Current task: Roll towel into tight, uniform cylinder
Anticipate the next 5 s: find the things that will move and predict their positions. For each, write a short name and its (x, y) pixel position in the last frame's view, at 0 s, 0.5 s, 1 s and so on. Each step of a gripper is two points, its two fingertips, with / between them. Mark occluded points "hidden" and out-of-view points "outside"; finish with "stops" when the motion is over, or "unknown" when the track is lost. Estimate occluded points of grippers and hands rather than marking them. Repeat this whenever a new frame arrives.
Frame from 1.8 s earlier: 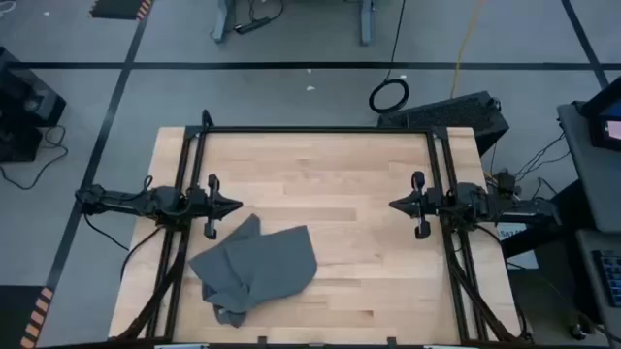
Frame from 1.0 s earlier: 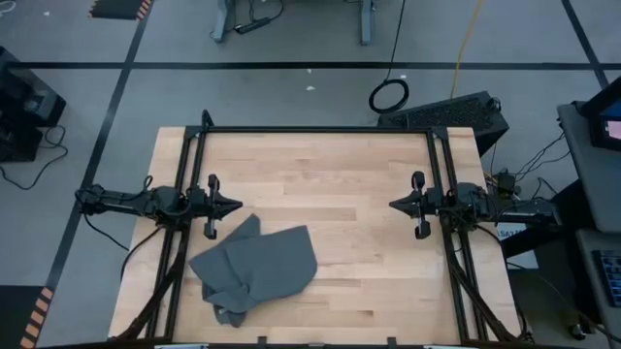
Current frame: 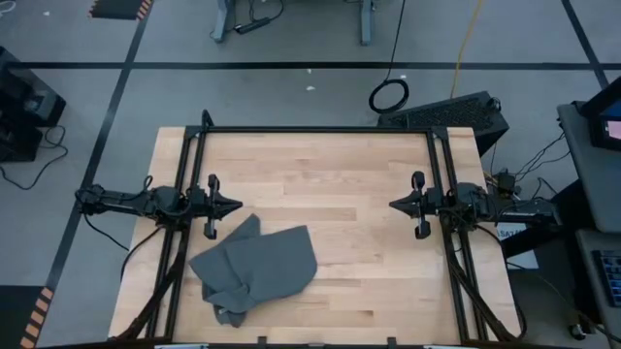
robot's left gripper: (243, 205)/(243, 206) (243, 205)/(243, 206) (243, 205)/(243, 206) (243, 205)/(243, 206) (243, 200)/(243, 201) (232, 190)/(232, 192) (225, 171)/(225, 173) (248, 190)/(248, 192) (264, 194)/(265, 196) (263, 204)/(263, 205) (260, 206)/(264, 213)
robot's right gripper: (389, 204)/(389, 204) (389, 204)/(389, 204) (389, 204)/(389, 204) (389, 204)/(389, 204) (389, 204)/(389, 204) (389, 204)/(389, 204) (389, 204)/(389, 204) (394, 206)/(394, 206) (407, 185)/(407, 185) (378, 203)/(378, 203) (368, 219)/(368, 219)

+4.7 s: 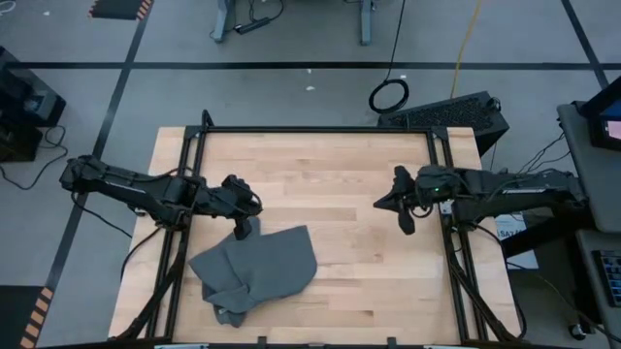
gray towel: (254, 269) (255, 268) (256, 268) (256, 268) (257, 268) (259, 266) (273, 256) (287, 250) (292, 259) (296, 267) (298, 272)
robot's left gripper: (261, 206)/(263, 209) (259, 208)/(264, 215) (252, 216)/(258, 221) (252, 215)/(263, 224) (256, 210)/(265, 219) (266, 214)/(269, 217) (289, 202)/(289, 202) (315, 203)/(315, 203) (320, 223)/(320, 223) (315, 248)/(315, 248) (312, 261)/(312, 261)
robot's right gripper: (373, 206)/(373, 206) (368, 229)/(368, 229) (365, 239)/(365, 239) (362, 240)/(362, 240) (362, 241)/(362, 241) (361, 240)/(361, 240) (353, 226)/(353, 226) (341, 231)/(341, 227) (330, 237)/(330, 224) (322, 239)/(322, 224) (320, 245)/(317, 230)

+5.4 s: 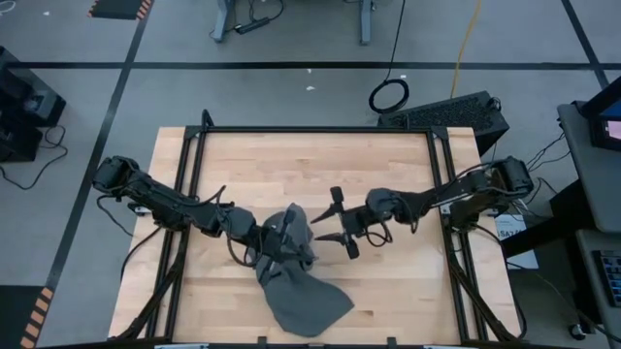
gray towel: (297, 274) (297, 275) (300, 271) (314, 256) (317, 255) (318, 254) (317, 253) (315, 250) (311, 244) (305, 239) (298, 235)
robot's left gripper: (312, 260)/(312, 261) (311, 264)/(311, 264) (308, 232)/(308, 235) (298, 216)/(303, 228) (295, 224)/(302, 235) (300, 227)/(309, 244) (304, 225)/(305, 226) (303, 236)/(306, 247) (299, 225)/(300, 228) (301, 215)/(301, 215) (292, 203)/(292, 203)
robot's right gripper: (314, 238)/(310, 223) (301, 237)/(298, 228) (314, 207)/(314, 207) (329, 196)/(329, 196) (339, 205)/(339, 205) (343, 207)/(343, 207) (345, 209)/(345, 209) (345, 212)/(345, 212) (344, 214)/(344, 214) (344, 217)/(344, 216) (343, 225)/(343, 225)

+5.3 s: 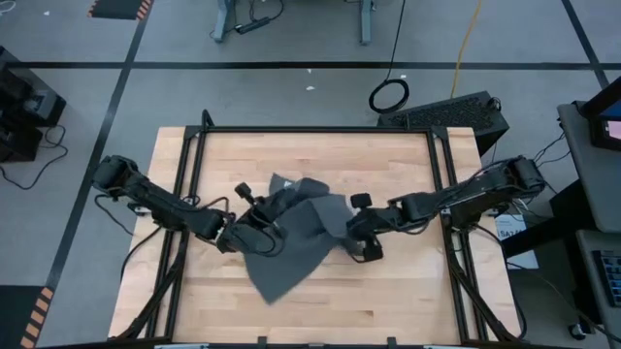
gray towel: (294, 232) (298, 226) (301, 223) (305, 224) (308, 227) stops
robot's left gripper: (284, 190)/(285, 190) (266, 167)/(266, 167) (256, 164)/(256, 164) (269, 178)/(269, 178) (290, 193)/(290, 193) (310, 201)/(310, 201) (314, 207)/(314, 207) (311, 213)/(312, 216) (315, 216)/(319, 232) (320, 212)/(327, 228) (327, 214)/(331, 224)
robot's right gripper: (346, 231)/(346, 231) (360, 220)/(360, 220) (360, 240)/(360, 240) (366, 240)/(366, 231) (361, 224)/(361, 208) (337, 221)/(338, 203) (316, 228)/(317, 213) (318, 213)/(318, 213) (323, 213)/(323, 213) (323, 208)/(323, 208) (324, 207)/(324, 207)

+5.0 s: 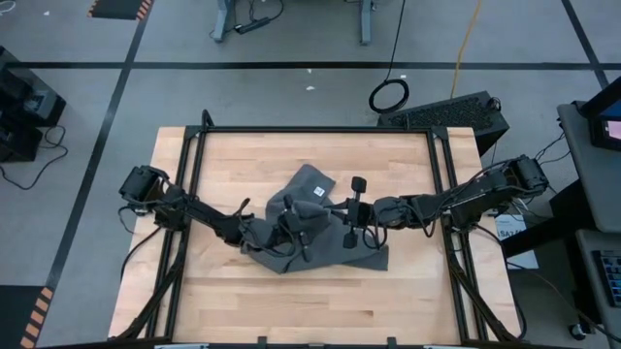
robot's left gripper: (327, 214)/(331, 224) (325, 213)/(325, 213) (324, 223)/(325, 225) (318, 213)/(326, 228) (324, 215)/(328, 222) (293, 220)/(293, 220) (264, 234)/(264, 234) (266, 232)/(266, 232) (291, 238)/(291, 238) (291, 239)/(291, 239) (289, 224)/(290, 224)
robot's right gripper: (324, 207)/(324, 207) (326, 210)/(326, 210) (329, 213)/(329, 213) (328, 212)/(328, 212) (329, 213)/(329, 213) (334, 226)/(334, 219) (333, 203)/(336, 194) (335, 190)/(336, 179) (334, 190)/(332, 179) (334, 186)/(333, 183) (352, 168)/(352, 168)

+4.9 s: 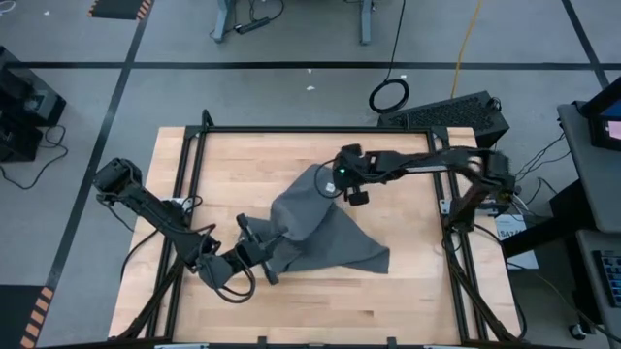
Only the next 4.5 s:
gray towel: (314, 226) (326, 214) (331, 182) (328, 166) (324, 173) (322, 183) (321, 189) stops
robot's left gripper: (289, 230)/(289, 230) (276, 186)/(276, 186) (244, 100)/(244, 100) (266, 76)/(266, 76) (263, 97)/(263, 98) (263, 131)/(263, 132) (264, 151)/(264, 152) (267, 175)/(268, 176) (272, 187)/(276, 197) (277, 196)/(279, 203)
robot's right gripper: (345, 174)/(345, 174) (384, 155)/(384, 155) (421, 80)/(421, 80) (410, 83)/(410, 83) (398, 101)/(398, 101) (390, 133)/(390, 133) (383, 158)/(383, 158) stops

